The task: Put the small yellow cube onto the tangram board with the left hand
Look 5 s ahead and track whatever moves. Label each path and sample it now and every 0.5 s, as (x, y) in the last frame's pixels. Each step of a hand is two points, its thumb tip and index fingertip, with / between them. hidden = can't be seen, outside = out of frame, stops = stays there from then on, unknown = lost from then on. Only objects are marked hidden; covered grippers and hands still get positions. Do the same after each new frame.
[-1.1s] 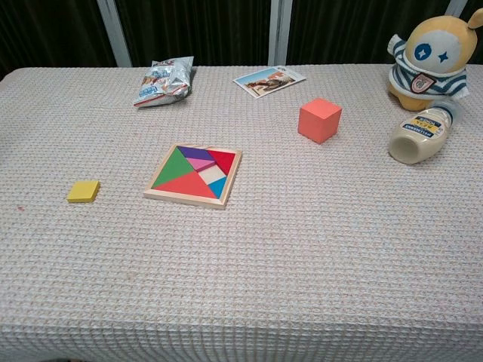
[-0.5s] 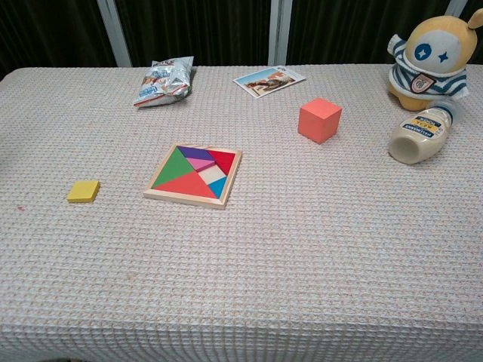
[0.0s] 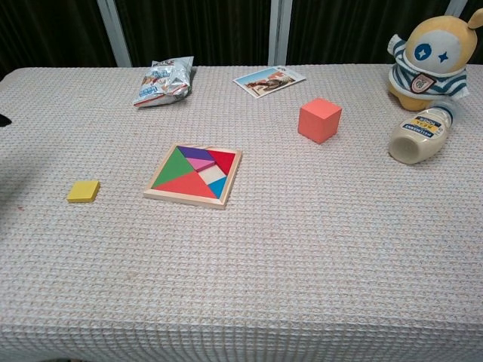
yellow square tangram piece: (84, 192) (84, 192) (84, 192) (84, 192) (84, 192) (84, 192) (84, 189) (96, 174) (140, 160) (183, 158) (206, 164)
left robot hand: (0, 193)/(11, 122) (44, 203)/(68, 129) (66, 209)/(84, 152) (72, 207)/(86, 168) (72, 208)/(82, 180) (75, 207)/(82, 183) (77, 200)/(84, 181) (88, 184)/(96, 165) (131, 170)/(140, 150) (171, 165)/(186, 147) (193, 169)/(211, 152)

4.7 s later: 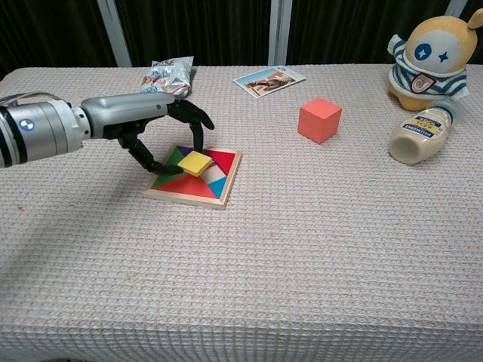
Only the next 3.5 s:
yellow square tangram piece: (195, 164) (214, 164) (209, 165) (205, 167) (207, 168) (211, 171) stops
left robot hand: (183, 170)/(198, 152) (201, 168)/(219, 152) (196, 168)/(215, 153) (193, 169)/(213, 155) (195, 171)/(215, 157) (199, 173)/(219, 159) (199, 175)/(231, 157) (190, 153)/(235, 116)

